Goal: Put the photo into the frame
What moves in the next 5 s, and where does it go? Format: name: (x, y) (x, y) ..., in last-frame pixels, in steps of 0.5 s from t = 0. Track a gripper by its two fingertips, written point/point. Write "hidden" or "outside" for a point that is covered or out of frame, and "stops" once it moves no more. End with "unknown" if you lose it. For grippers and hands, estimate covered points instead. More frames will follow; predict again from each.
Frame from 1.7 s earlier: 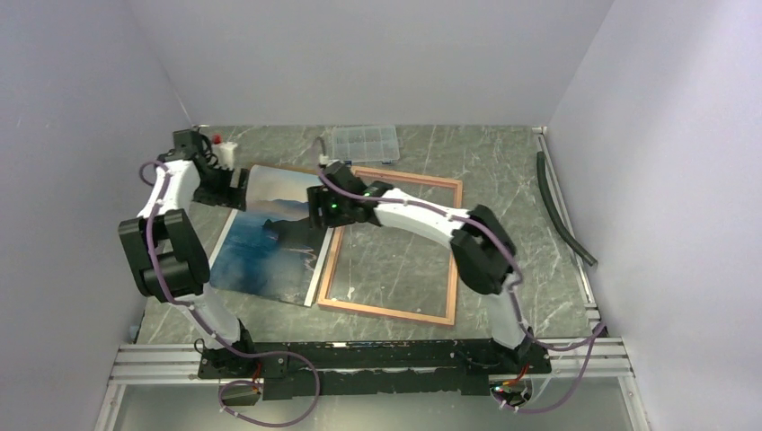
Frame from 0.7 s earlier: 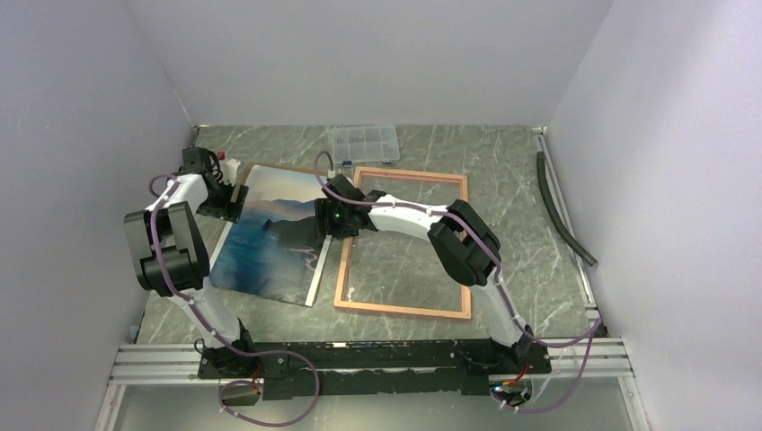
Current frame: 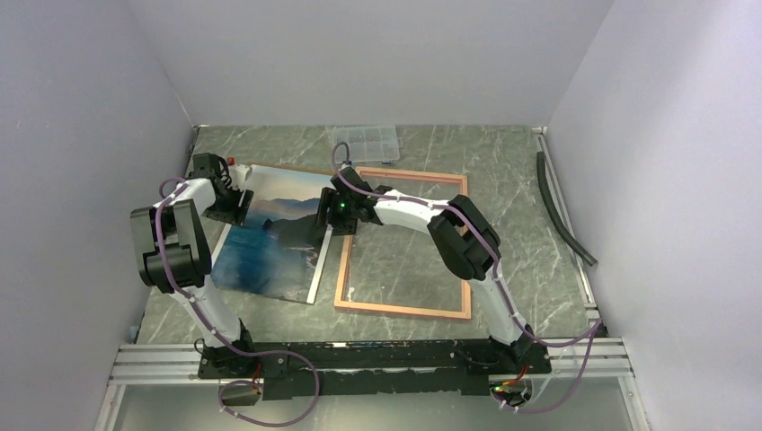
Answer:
seascape photo: (274, 231) (271, 230) (269, 229) (270, 228) (270, 227) (349, 190) (439, 172) (479, 223) (453, 245) (434, 245) (419, 243)
robot's left gripper: (220, 219)/(242, 226) (222, 219)/(242, 225) (223, 220)/(242, 225) (228, 222)/(246, 227) (214, 211)/(243, 216) (202, 196)/(232, 200) (208, 202)/(238, 206) (212, 203)/(242, 208) (225, 205)/(254, 212) stops
robot's right gripper: (313, 228)/(331, 233) (305, 221)/(322, 227) (291, 215)/(306, 221) (302, 230)/(314, 234) (308, 228)/(309, 228) (375, 183)/(376, 183) (478, 185)/(479, 185) (460, 223)/(460, 223) (417, 243)/(417, 243) (393, 235)/(393, 235) (383, 229)/(383, 229)

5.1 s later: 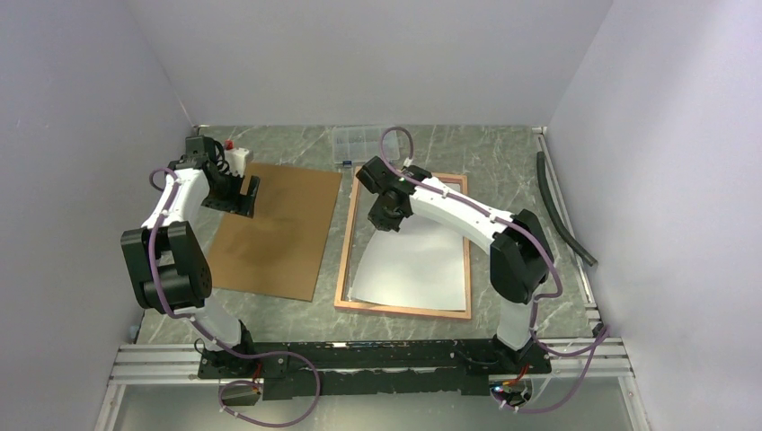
robot's left gripper: (223, 209)/(252, 215) (222, 208)/(252, 215) (222, 207)/(252, 214) (222, 207)/(252, 214) (212, 202)/(243, 208) (189, 202)/(217, 206) (195, 219)/(215, 220) (209, 222)/(221, 223) (215, 222)/(222, 223) (215, 219)/(220, 220) (228, 219)/(233, 220)
robot's right gripper: (380, 226)/(381, 226) (381, 221)/(381, 221) (379, 229)/(379, 229) (370, 228)/(380, 231) (355, 222)/(389, 226) (308, 213)/(340, 215) (305, 235)/(337, 237) (299, 232)/(330, 237) (301, 219)/(326, 233) (285, 198)/(301, 214) (272, 206)/(284, 217)

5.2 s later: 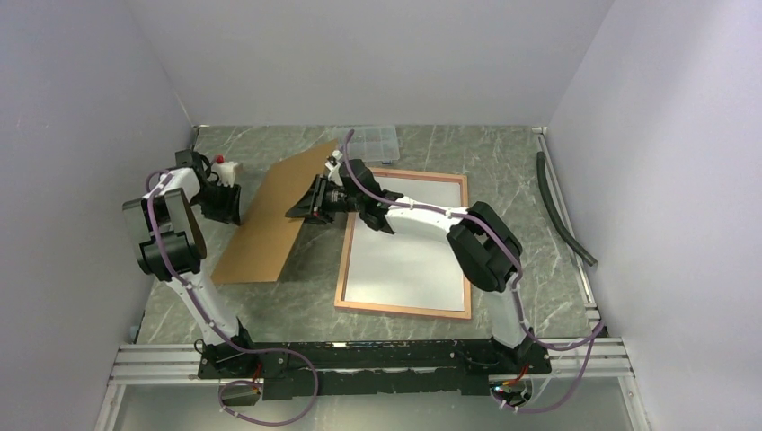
brown backing board: (274, 215) (282, 208) (300, 175) (285, 179) (276, 187) (280, 192) (287, 189) (289, 195) (289, 200) (286, 199) (332, 150)
robot's left gripper: (230, 222)/(241, 224) (236, 179)/(260, 197) (249, 211)/(265, 251) (258, 213)/(267, 244) (260, 213)/(261, 213) (261, 212)/(261, 212) (264, 207)/(264, 207) (271, 217)/(271, 217) (272, 222)/(272, 222) (260, 186)/(270, 222) (201, 117)/(237, 148)
robot's right gripper: (286, 215)/(290, 218) (303, 212)/(303, 212) (312, 180)/(313, 181) (304, 187)/(304, 188) (297, 184)/(299, 190) (299, 189)/(323, 200) (358, 216)/(367, 175) (333, 222)/(333, 195) (321, 220)/(321, 209) (313, 206)/(313, 205) (320, 145)/(320, 144)

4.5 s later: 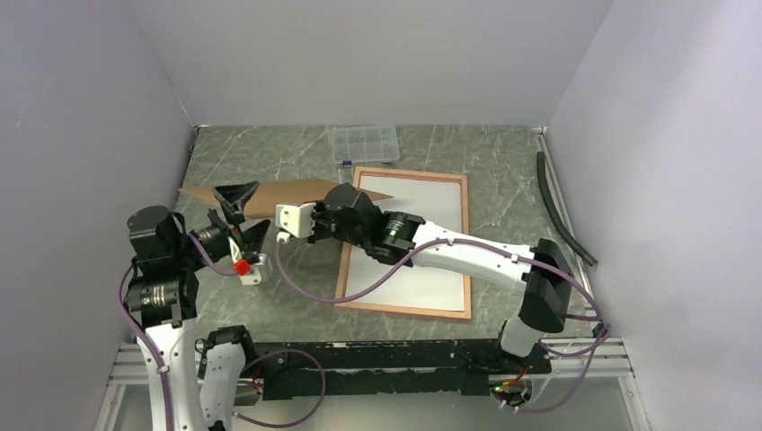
seascape photo: (407, 242) (407, 242) (407, 242) (407, 242) (407, 242) (407, 242) (407, 242) (407, 242) (407, 242) (404, 242) (392, 245)
wooden picture frame: (407, 240) (407, 240) (407, 240) (407, 240) (407, 240) (407, 240) (407, 240) (407, 240) (407, 240) (404, 241) (392, 244)
brown backing board: (286, 198) (336, 146) (383, 158) (412, 216) (414, 222) (416, 227) (416, 228) (415, 230) (411, 229) (403, 230) (390, 237)
robot's left gripper: (258, 183)/(269, 219) (192, 112)/(231, 141) (200, 129)/(233, 145) (254, 173)/(276, 187) (283, 191)/(300, 204) (286, 197)/(302, 208) (285, 198)/(303, 210) (284, 198)/(303, 211) (292, 206)/(309, 218) (297, 209)/(314, 221) (299, 212)/(315, 224)
robot's right gripper: (312, 204)/(312, 203) (325, 135)/(326, 135) (416, 120)/(416, 120) (455, 189)/(455, 190) (462, 187)/(462, 187) (460, 195)/(460, 195) (459, 197)/(459, 198) (458, 197)/(458, 198) (454, 195)/(454, 195) (444, 197)/(445, 198) (435, 209)/(435, 210)

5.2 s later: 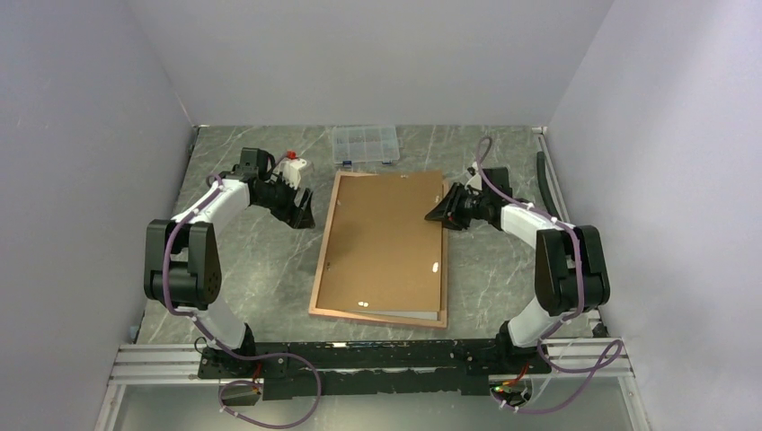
robot's left gripper: (298, 213)/(315, 225) (296, 214)/(314, 226) (286, 202)/(306, 214) (297, 231)/(310, 233) (313, 247)/(319, 246) (320, 246)/(323, 246) stops
robot's right gripper: (426, 217)/(431, 222) (419, 216)/(447, 226) (411, 200)/(442, 207) (346, 257)/(368, 252) (324, 270)/(343, 263) (317, 269)/(333, 263) (317, 271)/(330, 265) (318, 269)/(330, 264) (322, 263)/(334, 259) (320, 268)/(331, 265) (320, 267)/(329, 265)

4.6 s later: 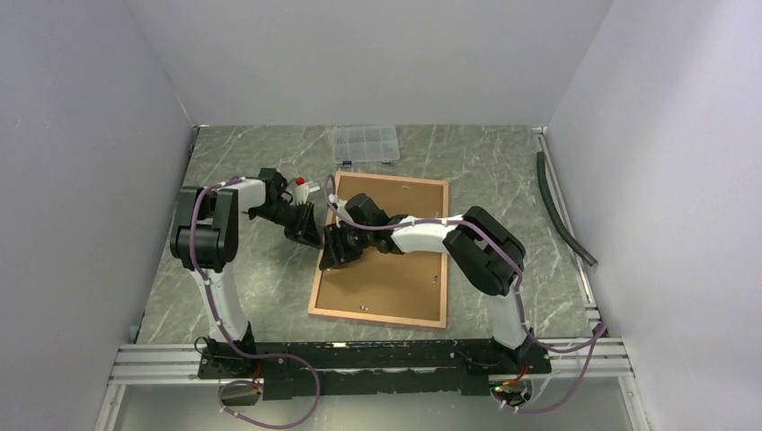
robot's left gripper: (321, 246)/(323, 246) (322, 246)/(323, 246) (322, 246)/(323, 246) (322, 246)/(323, 246) (322, 246)/(323, 246) (321, 245)/(322, 245) (317, 215)/(323, 215) (325, 215)/(328, 214) stops
robot's right gripper: (320, 268)/(330, 264) (320, 268)/(329, 265) (319, 267)/(325, 264) (319, 266)/(325, 265) (318, 268)/(323, 266) (318, 247)/(330, 243) (342, 206)/(356, 205) (336, 204)/(349, 204) (331, 199)/(343, 199) stops

